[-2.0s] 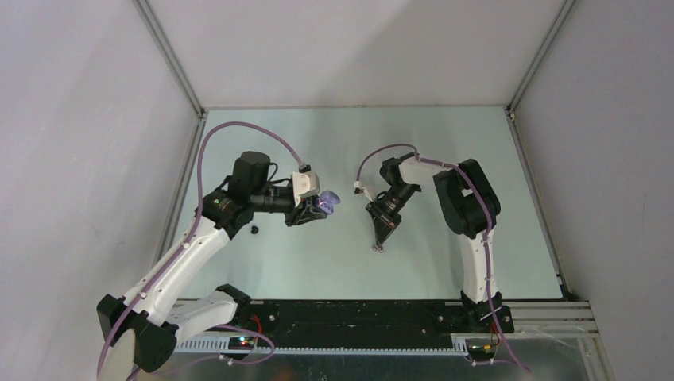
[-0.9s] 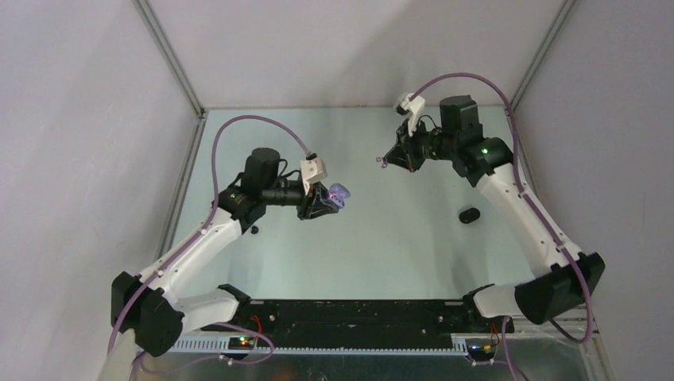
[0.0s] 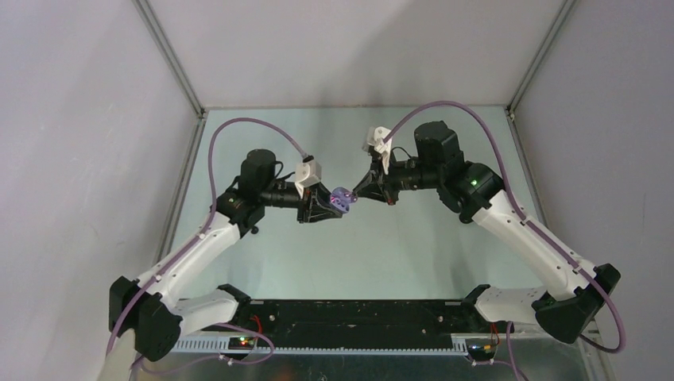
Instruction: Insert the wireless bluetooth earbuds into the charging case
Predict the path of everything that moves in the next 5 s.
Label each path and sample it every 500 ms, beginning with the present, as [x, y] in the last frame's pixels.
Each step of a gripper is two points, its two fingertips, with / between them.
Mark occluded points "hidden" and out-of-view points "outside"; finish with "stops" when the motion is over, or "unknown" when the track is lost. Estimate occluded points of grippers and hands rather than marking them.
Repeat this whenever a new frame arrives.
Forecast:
purple charging case: [341, 199] [340, 173] [345, 184] [351, 196] [353, 199] [352, 199] [351, 199] [351, 199] [354, 200] [356, 203] [355, 207]
purple earbud: [351, 197] [363, 195] [364, 196] [364, 198] [362, 204] [359, 203] [357, 204] [357, 205] [359, 208] [360, 210] hidden
robot's left gripper: [342, 205]/[342, 214] [341, 178]/[344, 187] [347, 176]/[350, 184] [356, 202]/[355, 212] [358, 206]/[356, 215] [358, 206]/[356, 215] [358, 206]/[356, 215] [358, 205]/[356, 215] [359, 207]/[357, 217] stops
robot's right gripper: [353, 192]/[353, 192] [366, 190]/[366, 190] [374, 179]/[374, 179] [367, 193]/[367, 193] [365, 200]/[365, 200] [362, 200]/[362, 200] [359, 202]/[359, 202] [360, 207]/[361, 202] [377, 178]/[378, 173] [362, 183]/[363, 178] [361, 200]/[362, 195]

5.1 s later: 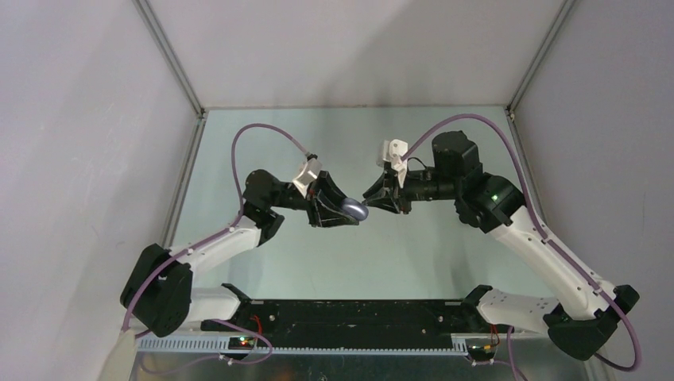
purple charging case: [355, 208] [354, 209] [353, 208] [352, 206] [352, 205] [363, 186] [382, 159] [392, 174] [396, 186] [398, 178] [401, 171]
robot's left gripper: [361, 212]/[359, 221] [362, 212]/[359, 221] [362, 212]/[359, 221] [362, 212]/[360, 220] [363, 207]/[359, 224] [361, 198]/[357, 227] [304, 150]/[320, 176] [248, 154]/[273, 172] [246, 164]/[272, 180] stops
robot's right gripper: [362, 201]/[363, 196] [364, 208]/[366, 193] [358, 213]/[360, 194] [356, 215]/[356, 204] [356, 213]/[357, 204] [364, 197]/[366, 189] [385, 160]/[390, 156] [392, 175]/[396, 173] [396, 192]/[399, 189] [398, 185]/[403, 179] [401, 174]/[407, 167]

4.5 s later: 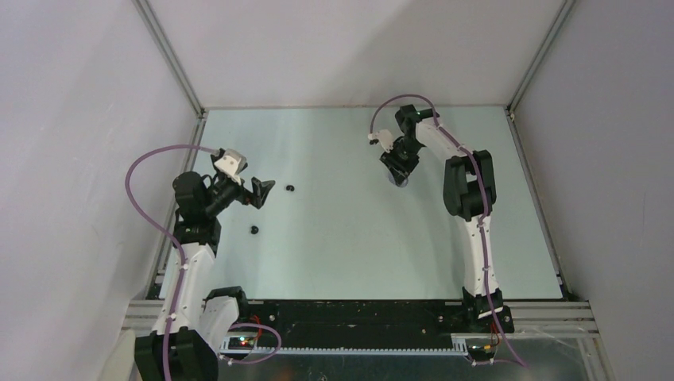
purple charging case: [398, 178] [402, 171] [405, 165] stops
black charging case: hidden hidden hidden hidden [468, 215] [462, 216] [457, 217] stops
robot's right gripper: [399, 184]/[403, 179] [401, 174]/[407, 166] [405, 164]/[413, 155] [433, 168]/[443, 160] [478, 202]/[490, 199] [458, 213]/[472, 214] [459, 214]/[474, 214] [447, 231]/[465, 232] [442, 200]/[460, 204] [451, 199]/[469, 204] [450, 212]/[467, 218]

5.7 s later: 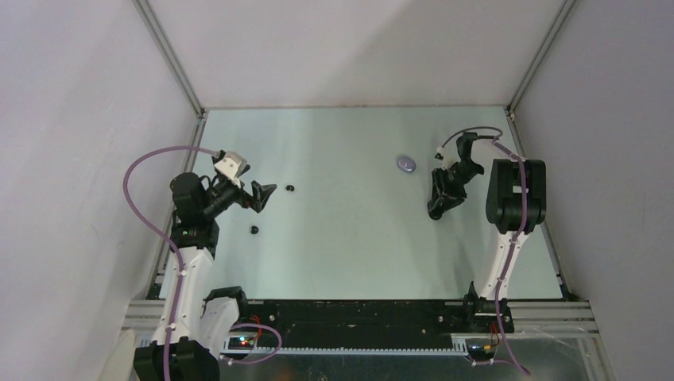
black charging case: [435, 211] [398, 208] [365, 208] [359, 209] hidden hidden hidden hidden hidden hidden hidden
robot's left gripper: [250, 166]/[275, 184] [272, 166]/[294, 185] [308, 156]/[326, 170] [289, 153]/[308, 162] [258, 146]/[280, 155] stops
robot's right gripper: [431, 210]/[440, 212] [402, 208]/[409, 205] [373, 194]/[377, 189] [357, 207]/[364, 195] [350, 219]/[357, 202] [355, 220]/[361, 204] [357, 218]/[363, 203] [356, 221]/[360, 208] [355, 221]/[360, 207] [352, 223]/[356, 212] [357, 220]/[361, 209]

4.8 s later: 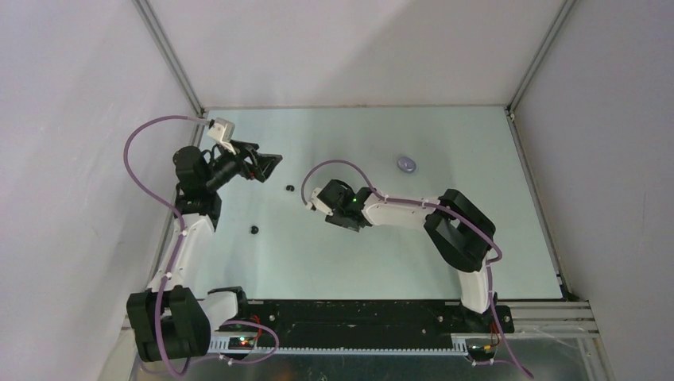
robot's left gripper: [259, 145]/[281, 155] [259, 145]/[281, 156] [259, 145]/[281, 155] [259, 145]/[281, 156] [260, 144]/[281, 155] [303, 162]/[317, 178] [347, 183]/[349, 205] [353, 200]/[353, 218] [355, 207]/[355, 215] stops
robot's right gripper: [356, 220]/[360, 209] [358, 219]/[362, 208] [357, 221]/[361, 208] [359, 219]/[362, 208] [362, 214]/[365, 208] [366, 191]/[369, 185] [361, 214]/[361, 208] [360, 216]/[360, 211] stops

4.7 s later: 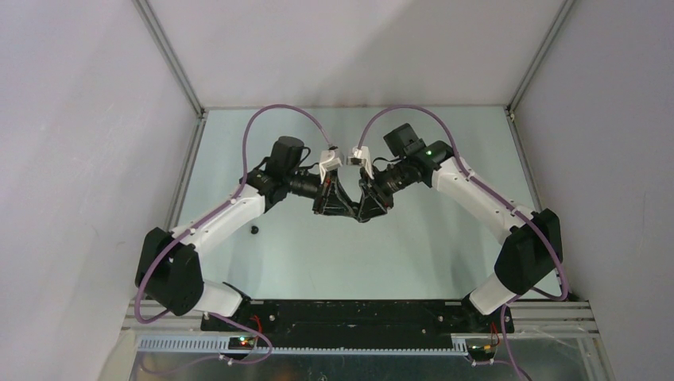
robot's left gripper: [355, 210]/[355, 214] [356, 213]/[356, 218] [356, 214]/[355, 219] [355, 214]/[355, 219] [355, 215]/[355, 219] [355, 214]/[355, 220] [356, 206]/[354, 228] [357, 209]/[356, 222] [358, 209]/[357, 221] [359, 207]/[357, 224] [358, 210]/[358, 218]
robot's right gripper: [358, 218]/[358, 213] [363, 216]/[363, 204] [361, 219]/[361, 207] [360, 222]/[360, 214] [362, 221]/[362, 213] [362, 220]/[361, 216] [363, 210]/[363, 205] [354, 208]/[355, 203] stops

